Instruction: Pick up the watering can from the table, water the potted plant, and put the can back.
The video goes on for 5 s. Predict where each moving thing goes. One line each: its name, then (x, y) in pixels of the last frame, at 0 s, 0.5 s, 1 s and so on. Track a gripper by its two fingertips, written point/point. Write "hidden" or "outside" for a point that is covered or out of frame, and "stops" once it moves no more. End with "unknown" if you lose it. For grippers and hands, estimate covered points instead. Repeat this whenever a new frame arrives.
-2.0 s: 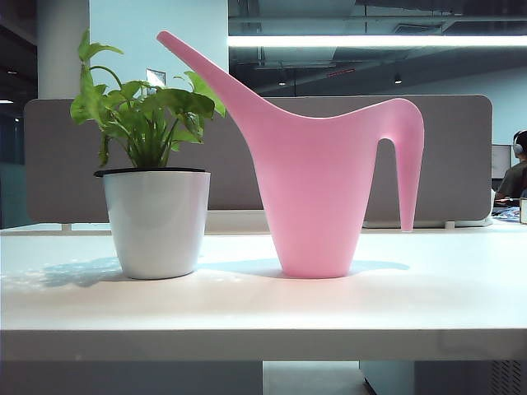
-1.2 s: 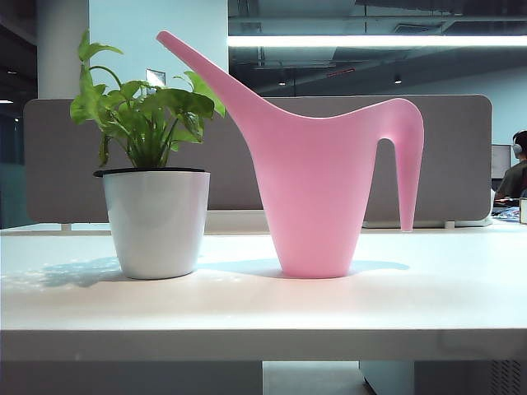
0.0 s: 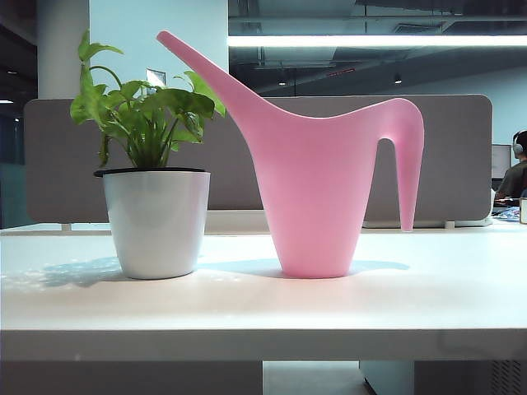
robot's right gripper: outside outside outside outside outside outside outside (483, 103)/(484, 103) (430, 168)/(462, 168) (385, 158)/(426, 160) (376, 166)/(410, 167)

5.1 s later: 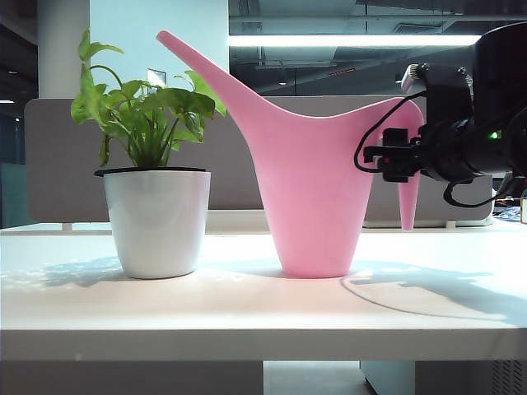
pink watering can: (313, 163) (309, 162) (323, 139) (342, 71) (356, 37) (371, 40) (370, 58) stops
robot's right gripper: (379, 165)/(408, 166) (387, 164)/(402, 165) (400, 123)/(415, 121) (414, 29)/(429, 22) outside outside outside outside outside stops

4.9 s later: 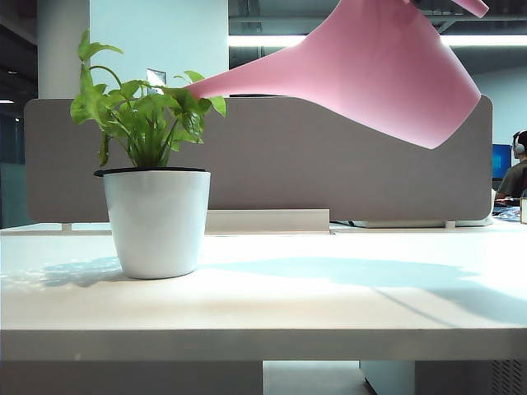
pink watering can: (368, 60) (378, 63) (372, 67) (363, 97) (359, 128) (352, 151) (344, 161) stops
robot's right gripper: outside outside outside (416, 34)/(429, 24) (442, 81)/(460, 77) (434, 143)/(452, 141) (425, 161)/(442, 161) (421, 174)/(471, 171) (489, 134)/(512, 134) (525, 109)/(525, 109) outside

